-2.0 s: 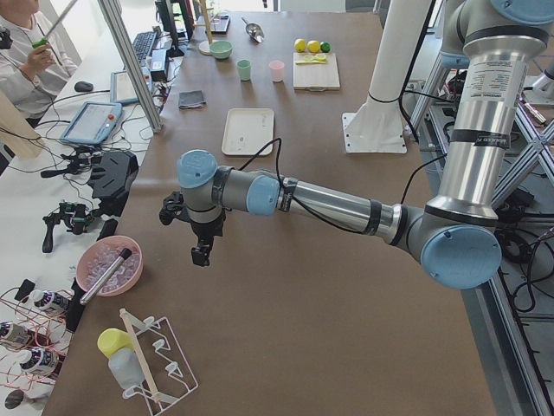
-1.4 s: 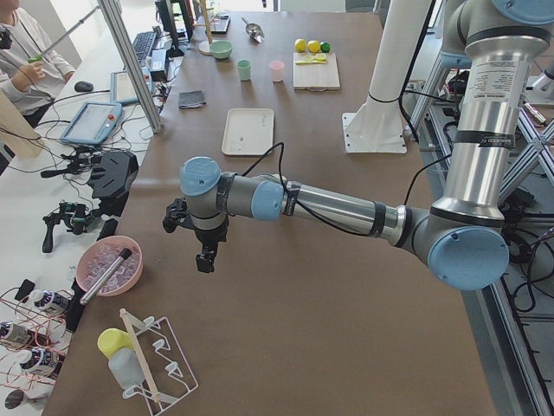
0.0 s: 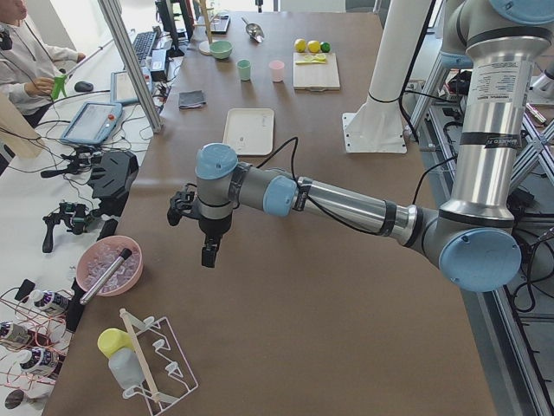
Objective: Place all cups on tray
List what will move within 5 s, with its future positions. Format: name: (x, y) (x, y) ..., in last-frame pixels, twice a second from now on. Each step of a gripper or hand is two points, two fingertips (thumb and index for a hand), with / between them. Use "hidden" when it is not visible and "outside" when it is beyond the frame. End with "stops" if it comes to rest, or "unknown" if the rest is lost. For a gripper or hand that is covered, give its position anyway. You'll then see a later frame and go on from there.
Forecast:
pink cup: (277, 71) (277, 71) (277, 71) (277, 71) (277, 71) (269, 76) (262, 81) (261, 94) (262, 102) (263, 106) hidden
pale yellow cup: hidden hidden hidden hidden (277, 187) (277, 187) (277, 187) (277, 187) (277, 186) (276, 184) (267, 170)
left gripper (near arm): (204, 265)/(212, 267) (211, 245)/(217, 246) (217, 231)/(223, 233) (223, 218)/(229, 220) (229, 206)/(235, 208) (242, 201)/(249, 203) (256, 196)/(263, 198) (264, 192)/(270, 194) (265, 189)/(273, 191) (265, 186)/(273, 188) (256, 171)/(264, 174)
right gripper (far arm): outside (261, 28)/(264, 28) (265, 39)/(269, 39) (270, 53)/(274, 53) (275, 66)/(278, 66) (268, 71)/(271, 71) (261, 75)/(264, 75) (259, 88)/(262, 88) (260, 97)/(263, 97) (261, 101)/(265, 101) (256, 88)/(259, 88)
human hand on the left: (53, 81)/(54, 87) (51, 95)/(52, 100) outside outside outside outside outside outside outside outside outside
human hand on the right: (79, 60)/(84, 60) (76, 63)/(81, 62) (74, 65)/(78, 64) (72, 66)/(76, 65) (69, 68)/(74, 67) outside outside outside outside outside outside

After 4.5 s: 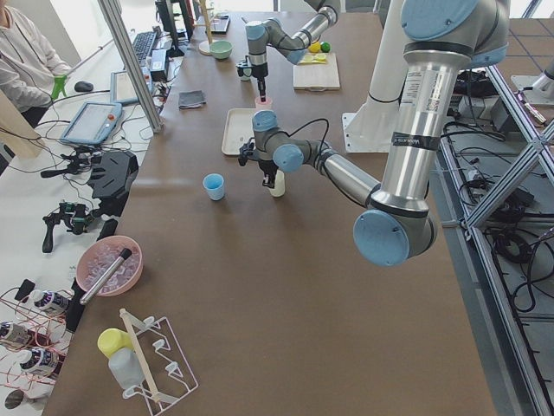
green cup: (244, 70) (244, 70) (244, 70) (244, 70) (244, 70) (244, 70) (244, 71) (239, 78) (235, 85) (232, 93) (235, 103)
pale yellow cup: (276, 184) (266, 169) (257, 154) (247, 139) stops
blue cup: (214, 186) (214, 186) (214, 186) (214, 186) (214, 186) (214, 186) (214, 186) (214, 186) (214, 186) (215, 182) (218, 161)
left gripper (near arm): (265, 185)/(273, 188) (256, 170)/(263, 173) (247, 155)/(254, 159) (237, 140)/(244, 144) (226, 146)/(232, 149) (213, 154)/(220, 158) (202, 162)/(209, 166) (203, 172)/(210, 177) (204, 183)/(212, 187) (205, 186)/(214, 191) (207, 164)/(217, 168)
right gripper (far arm): (261, 101)/(265, 101) (256, 87)/(259, 87) (250, 73)/(253, 73) (244, 59)/(247, 59) (243, 60)/(247, 60) (243, 63)/(247, 63) (243, 66)/(246, 66) (239, 73)/(242, 73) (234, 80)/(238, 80) (232, 88)/(235, 88) (234, 97)/(238, 97)

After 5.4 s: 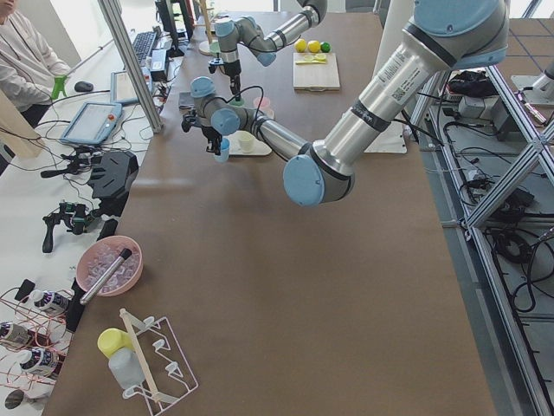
blue cup: (221, 150) (227, 142) stops
left gripper (near arm): (209, 152)/(219, 155) (217, 144)/(226, 147) (212, 161)/(220, 163) (198, 194)/(207, 196) (183, 227)/(193, 229) (179, 251)/(188, 253) (185, 265)/(193, 267) (188, 267)/(197, 269) (192, 266)/(201, 268) (198, 266)/(206, 268) (201, 266)/(209, 268)
right gripper (far arm): (235, 101)/(240, 101) (231, 88)/(236, 88) (230, 72)/(234, 72) (232, 55)/(235, 55) (234, 37)/(237, 37) (237, 26)/(240, 26) (241, 22)/(245, 22) (246, 19)/(250, 19) (250, 17)/(254, 17) (253, 17)/(257, 17) (255, 16)/(259, 16)

